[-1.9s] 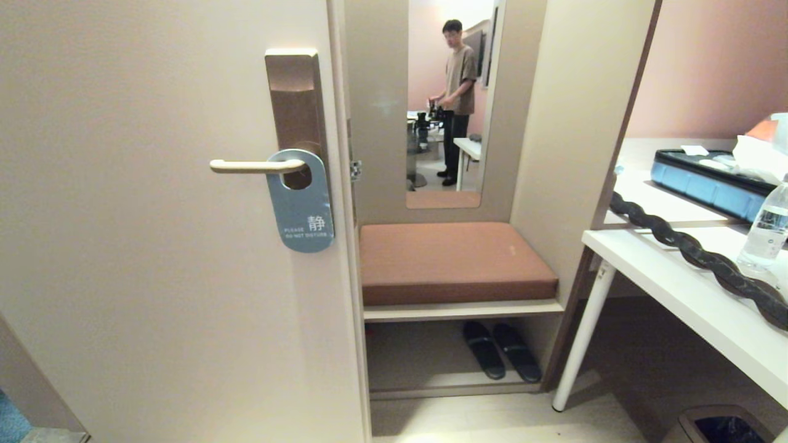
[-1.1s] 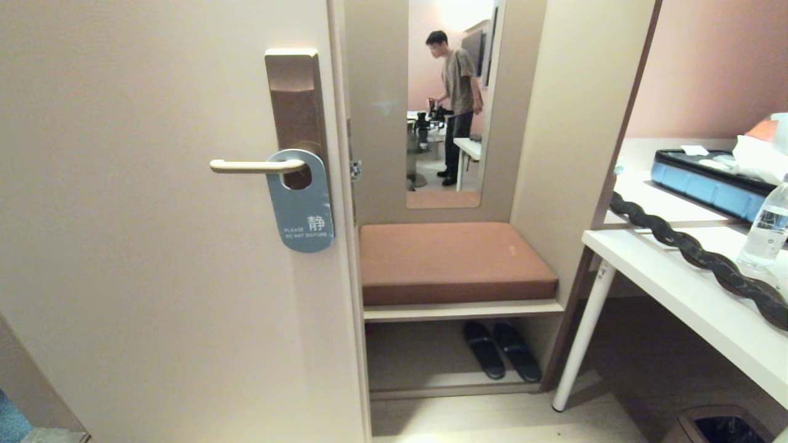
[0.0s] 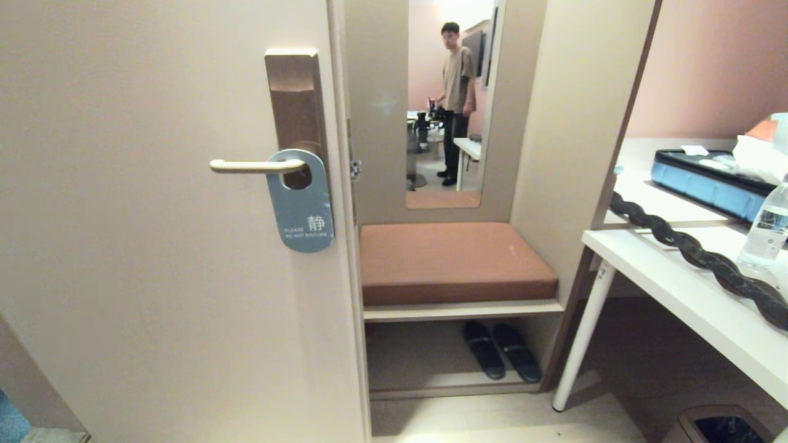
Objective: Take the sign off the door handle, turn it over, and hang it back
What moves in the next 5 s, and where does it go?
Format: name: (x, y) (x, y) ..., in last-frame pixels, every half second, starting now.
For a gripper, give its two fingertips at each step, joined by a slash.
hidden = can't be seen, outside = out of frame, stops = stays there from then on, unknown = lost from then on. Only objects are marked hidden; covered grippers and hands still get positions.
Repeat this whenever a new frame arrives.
blue do-not-disturb sign: (300, 202) (302, 202) (323, 202) (370, 202) (385, 202) stops

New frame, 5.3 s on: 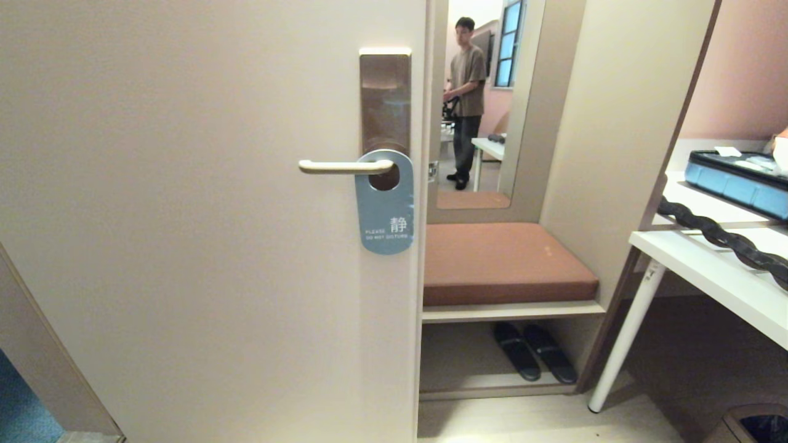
robot's right gripper: outside outside (691, 207)/(691, 207) (593, 211)/(593, 211) (534, 194)/(534, 194) (487, 214)/(487, 213) (464, 220)/(464, 219) (455, 212)/(455, 212) (447, 208)/(447, 208) (433, 216)/(433, 213) (427, 231)/(433, 203)

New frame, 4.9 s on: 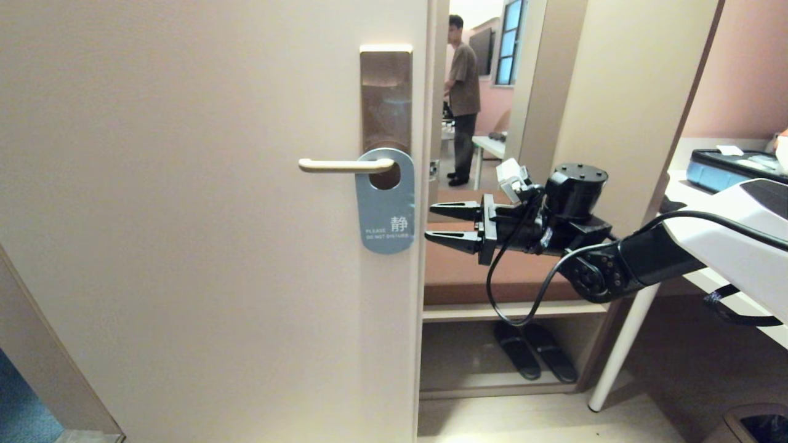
blue do-not-disturb sign: (385, 202) (385, 202) (385, 202) (385, 202) (385, 203) (384, 203) (384, 203) (383, 203) (383, 203) (378, 197) (368, 194)
robot's right gripper: (427, 229)/(432, 204) (420, 238)/(427, 202) (412, 237)/(420, 196) (400, 238)/(409, 196) (385, 249)/(394, 204) (376, 241)/(386, 195) (376, 232)/(384, 200) (382, 209)/(382, 208) (382, 209)/(382, 208) (375, 202)/(376, 201) (366, 200)/(367, 199)

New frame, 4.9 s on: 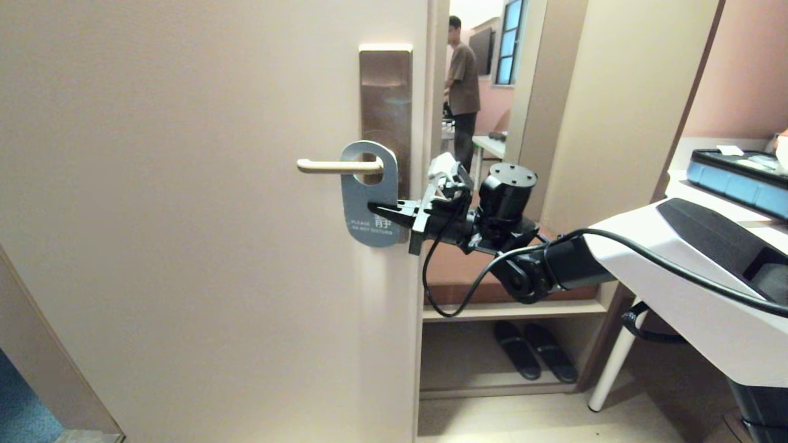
blue do-not-disturb sign: (372, 194) (359, 194) (350, 193) (342, 191) (335, 188) (329, 186) (327, 181) (323, 181) (322, 188) stops
robot's right gripper: (369, 200)/(370, 199) (358, 198)/(359, 197) (352, 195)/(352, 194) (346, 193)/(346, 192) (337, 188)/(339, 187) (338, 189)/(339, 188) (330, 176)/(331, 175) (323, 183)/(324, 182) (323, 190)/(324, 190) stops

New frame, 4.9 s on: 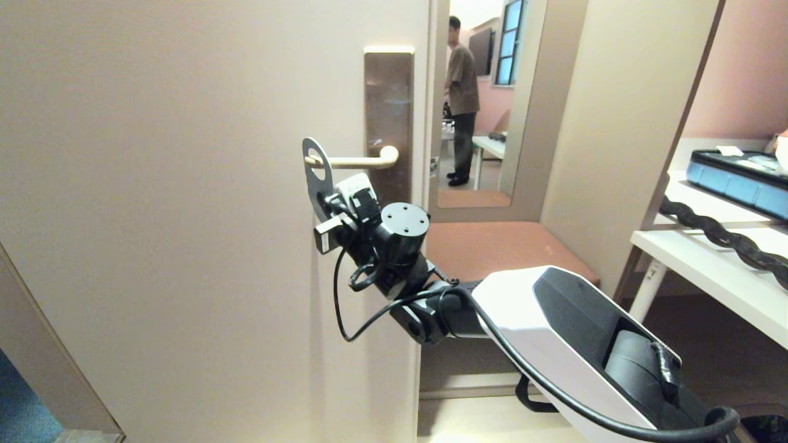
blue do-not-disturb sign: (320, 188) (316, 191) (310, 193) (308, 190) (309, 188) (317, 203) (343, 215) (397, 223) (469, 227) (544, 229) (636, 235)
robot's right gripper: (321, 188)/(322, 187) (314, 192)/(315, 191) (312, 192)/(313, 192) (309, 190)/(311, 189) (309, 187)/(310, 186) (315, 206)/(316, 205) (344, 218)/(345, 217) (398, 225)/(399, 224) (468, 235)/(470, 234) (532, 236)/(533, 236) (624, 227)/(626, 226)

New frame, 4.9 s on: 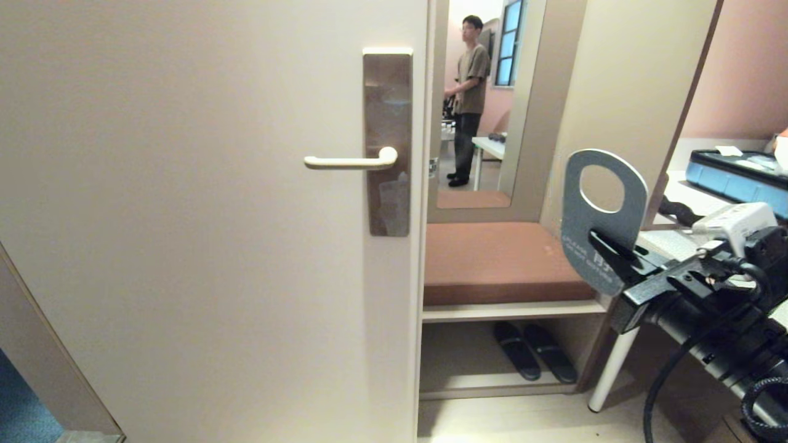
blue do-not-disturb sign: (603, 224) (725, 265) (780, 324) (779, 391) (774, 431) (780, 436) (786, 441) stops
robot's right gripper: (591, 228)/(593, 227) (722, 265)/(724, 264) (786, 320)/(787, 319) (771, 422)/(773, 421) outside outside outside stops

